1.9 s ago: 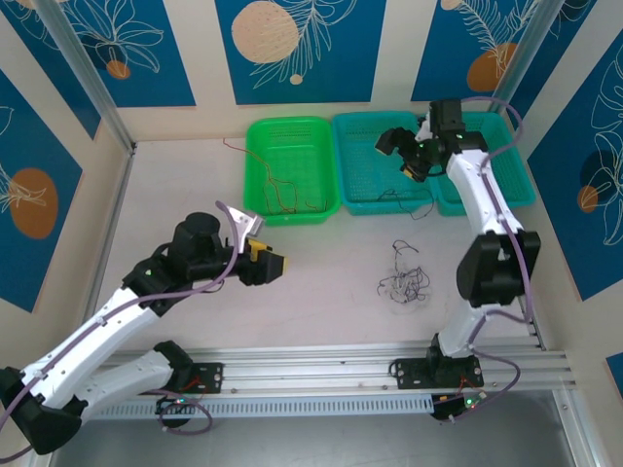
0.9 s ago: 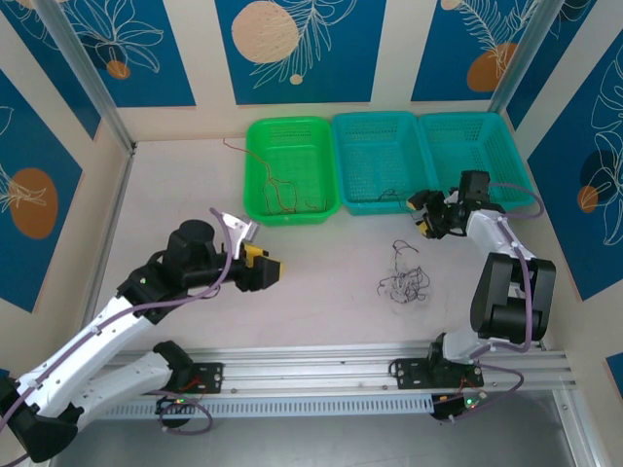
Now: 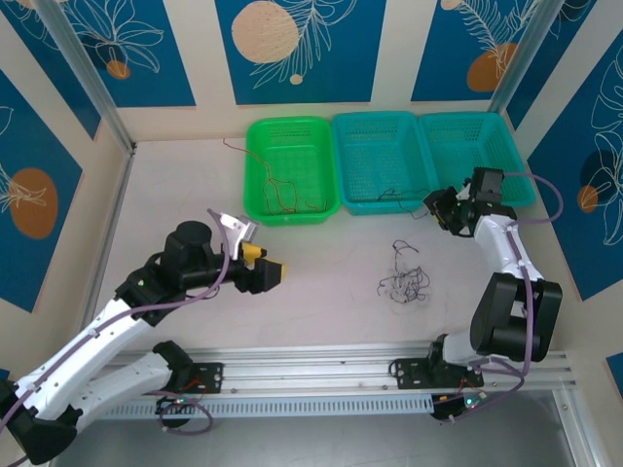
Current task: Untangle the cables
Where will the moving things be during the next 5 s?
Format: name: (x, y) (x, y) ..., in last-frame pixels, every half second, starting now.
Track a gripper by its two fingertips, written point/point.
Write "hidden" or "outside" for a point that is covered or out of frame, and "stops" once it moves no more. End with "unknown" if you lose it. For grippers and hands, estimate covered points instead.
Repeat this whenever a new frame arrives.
thin black cable: (401, 200) (401, 200) (386, 185) stops
thin dark purple cable: (404, 273) (404, 273) (404, 273) (404, 273) (404, 273) (357, 282) (305, 296) (297, 303) (299, 302) (304, 281) (286, 272)
thin black cable: (406, 285) (406, 285) (406, 285) (406, 285) (406, 285) (359, 291) (311, 306) (303, 314) (306, 312) (347, 291) (366, 286)
thin white cable: (404, 283) (404, 283) (404, 283) (404, 283) (404, 283) (357, 289) (309, 305) (301, 312) (304, 311) (344, 292) (340, 285)
thin white cable: (408, 291) (408, 291) (408, 291) (408, 291) (408, 291) (361, 295) (312, 309) (305, 316) (308, 315) (351, 295) (393, 292)
robot's left gripper: (267, 253)/(286, 267) (267, 253)/(286, 267) (270, 255)/(289, 268) (274, 255)/(294, 268) (291, 257)/(310, 271) (268, 258)/(295, 267) (258, 270)/(284, 266) (264, 274)/(283, 268) (278, 274)/(281, 273) (245, 253)/(245, 253) (207, 256)/(207, 256)
robot's right gripper: (427, 203)/(433, 211) (426, 210)/(427, 211) (412, 163)/(412, 163) (421, 161)/(433, 178) (415, 259)/(427, 278) (372, 277)/(373, 278) (306, 292)/(307, 292) (297, 301)/(297, 300) (300, 297)/(301, 297) (348, 279)/(352, 280) (425, 273)/(426, 276)

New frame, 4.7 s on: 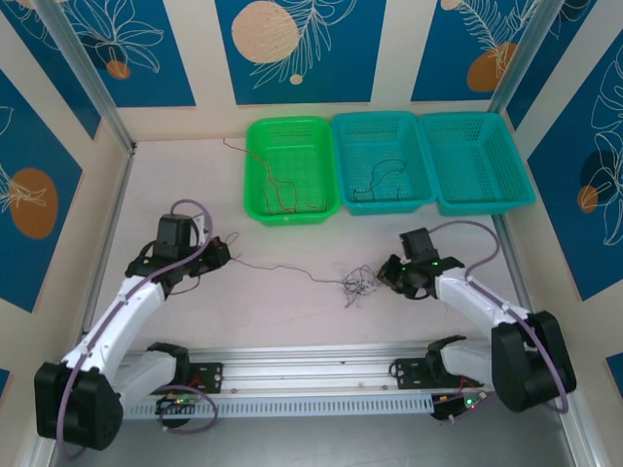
thin dark purple cable: (307, 272) (273, 272) (282, 271) (291, 269) (298, 269) (306, 264) (314, 259) (316, 254) (301, 252) (285, 255) (279, 259)
thin black cable: (364, 282) (368, 289) (378, 287) (387, 286) (392, 285) (387, 283) (383, 280) (380, 280) (382, 282) (378, 286) (373, 288)
thin white cable: (360, 284) (326, 285) (347, 282) (368, 280) (377, 275) (365, 266) (352, 256) (353, 247) (363, 252) (349, 268) (333, 270)
thin white cable: (369, 287) (410, 296) stops
robot's left gripper: (228, 252)/(228, 252) (210, 255)/(210, 255) (214, 251)/(214, 251) (199, 252)/(199, 252) (208, 266)/(211, 264) (261, 262)/(277, 269) (300, 262)/(313, 293) (309, 253)/(315, 263) (283, 244)/(283, 244) (251, 237)/(251, 237) (263, 229)/(263, 229)
robot's right gripper: (381, 276)/(385, 279) (412, 262)/(424, 280) (338, 261)/(371, 265) (339, 284)/(346, 284) (388, 271)/(389, 271) (372, 253)/(373, 253) (359, 240)/(360, 240) (358, 240)/(359, 240) (400, 256)/(400, 256) (401, 267)/(409, 277) (318, 264)/(342, 257)

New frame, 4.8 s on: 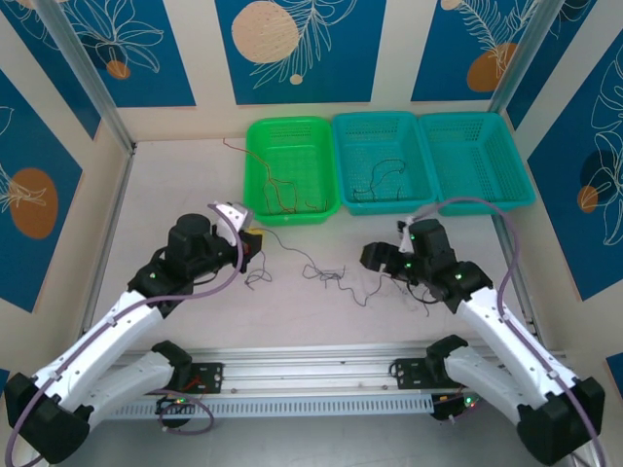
thin dark purple cable: (282, 260) (275, 257) (263, 256) (248, 257) (234, 258) (229, 259) (225, 260) (216, 248) (204, 269) (229, 264) (254, 259)
thin black cable: (374, 287) (371, 288) (378, 290) (391, 291) (404, 291) (409, 292) stops
thin white cable: (336, 272) (329, 267) (318, 265) (305, 265) (292, 265) (280, 267) (274, 270) (343, 233) (373, 259) stops
thin white cable: (410, 295) (410, 295) (413, 295) (417, 296) (422, 297) stops
robot's left gripper: (263, 233)/(263, 233) (260, 226)/(261, 226) (210, 214)/(210, 214) (187, 210)/(188, 210) (212, 211)/(212, 211) (211, 213)/(211, 213) (196, 216)/(196, 216) (172, 224)/(172, 224) (160, 235)/(160, 235) (202, 219)/(202, 219) (235, 209)/(235, 209)
robot's right gripper: (365, 255)/(388, 262) (304, 261)/(324, 251) (364, 260)/(373, 262) (385, 259)/(401, 267) (328, 262)/(348, 256) (278, 255)/(308, 254) (291, 253)/(291, 253) (397, 228)/(398, 228) (471, 245)/(471, 246) (406, 254)/(418, 270) (350, 226)/(372, 226)

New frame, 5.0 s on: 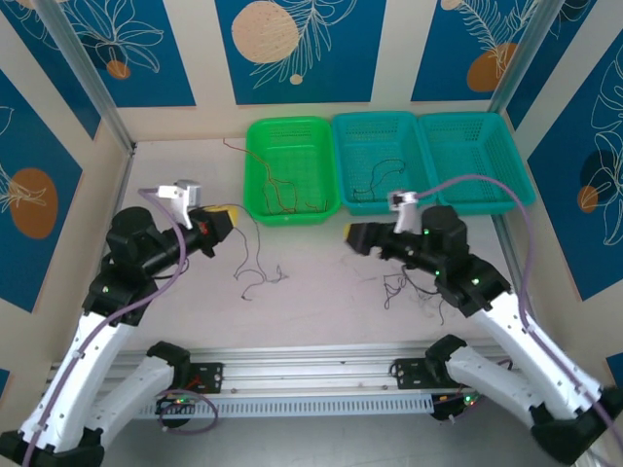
thin dark purple cable: (254, 259) (272, 262) (286, 262) (325, 203) (383, 152) (379, 178) stops
thin black cable: (409, 292) (409, 292) (409, 292) (409, 292) (409, 292) (409, 292) (409, 292) (409, 292) (389, 278) (356, 256) (324, 233)
thin white cable: (373, 259) (373, 259) (373, 259) (373, 259) (373, 259) (373, 259) (373, 259) (373, 259) (368, 256) (361, 253) (353, 249)
thin white cable: (423, 298) (423, 298) (423, 298) (423, 298) (423, 298) (423, 298) (423, 298) (423, 298) (400, 290) (362, 276) (323, 262)
robot's left gripper: (236, 209)/(236, 209) (269, 218)/(270, 218) (267, 215)/(267, 215) (249, 225)/(261, 257) (246, 236)/(260, 266) (253, 240)/(269, 265) (263, 245)/(279, 263) (266, 246)/(282, 263) (263, 247)/(280, 264) (285, 254)/(300, 271) (310, 247)/(322, 255)
robot's right gripper: (347, 226)/(369, 225) (274, 253)/(289, 214) (264, 229)/(264, 229) (308, 160)/(309, 160) (385, 108)/(391, 110) (387, 122)/(418, 136) (397, 249)/(419, 270) (381, 293)/(398, 307) (362, 261)/(363, 262) (321, 234)/(321, 234) (297, 228)/(298, 228)

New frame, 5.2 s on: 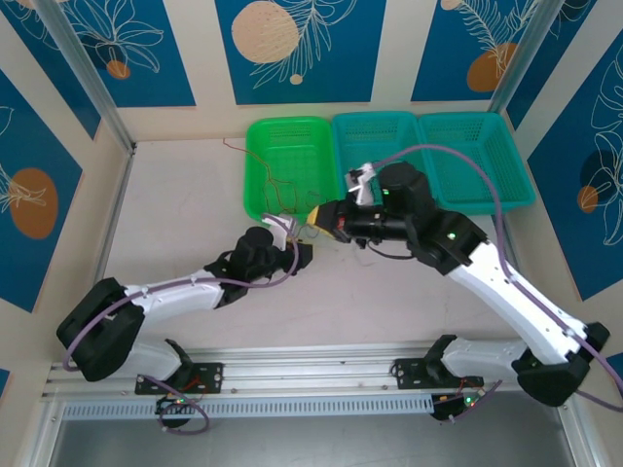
thin black cable: (311, 224) (335, 205) (359, 186) (373, 179) (373, 185) stops
thin white cable: (350, 247) (351, 248) (352, 249) (352, 249) (352, 249) (352, 249) (366, 232) (389, 204) (411, 175) (448, 163) (456, 172)
thin white cable: (308, 257) (302, 264) (297, 272) (294, 276) stops
robot's left gripper: (302, 242)/(313, 246) (273, 267)/(285, 269) (255, 244)/(277, 254) (242, 249)/(265, 259) (252, 252)/(275, 262) (255, 254)/(278, 266) (252, 255)/(275, 268) (252, 255)/(274, 268) (265, 255)/(283, 271) (274, 254)/(286, 275) (277, 254)/(291, 274)
robot's right gripper: (310, 219)/(311, 219) (383, 165)/(383, 165) (397, 128)/(397, 128) (373, 137)/(386, 155) (384, 172)/(406, 192) (363, 233)/(386, 240) (362, 228)/(373, 230) (371, 211)/(372, 211) (431, 155)/(432, 155) (480, 130)/(480, 131) (483, 143)/(483, 143)

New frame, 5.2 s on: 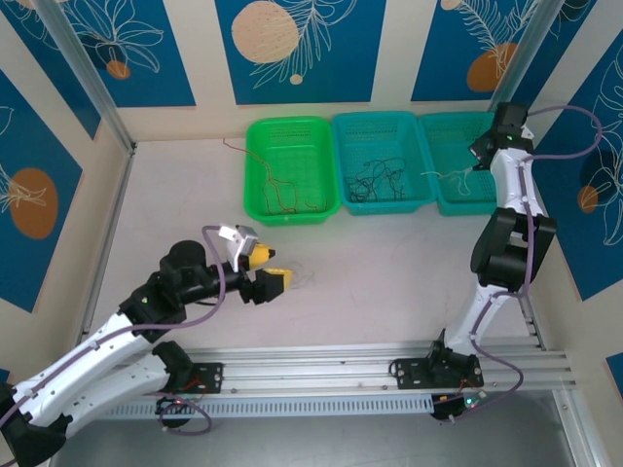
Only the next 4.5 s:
thin white cable: (455, 178) (464, 173) (472, 168) stops
thin white cable: (294, 276) (294, 276) (294, 276) (294, 276) (294, 276) (295, 277) (300, 273) (308, 253) (300, 244) (297, 250)
robot's left gripper: (275, 253)/(291, 272) (270, 251)/(287, 270) (275, 246)/(293, 264) (259, 257)/(282, 264) (269, 267)/(290, 271) (280, 270)/(289, 272) (294, 260)/(294, 260) (300, 247)/(300, 247) (300, 237)/(300, 237) (262, 205)/(262, 205)
robot's right gripper: (489, 154)/(489, 154) (480, 148)/(484, 151) (449, 138)/(468, 153) (360, 195)/(379, 203) (317, 262)/(340, 263) (322, 263)/(345, 265) (329, 259)/(352, 260) (311, 264)/(332, 247) (303, 230)/(304, 229) (327, 270)/(328, 270)

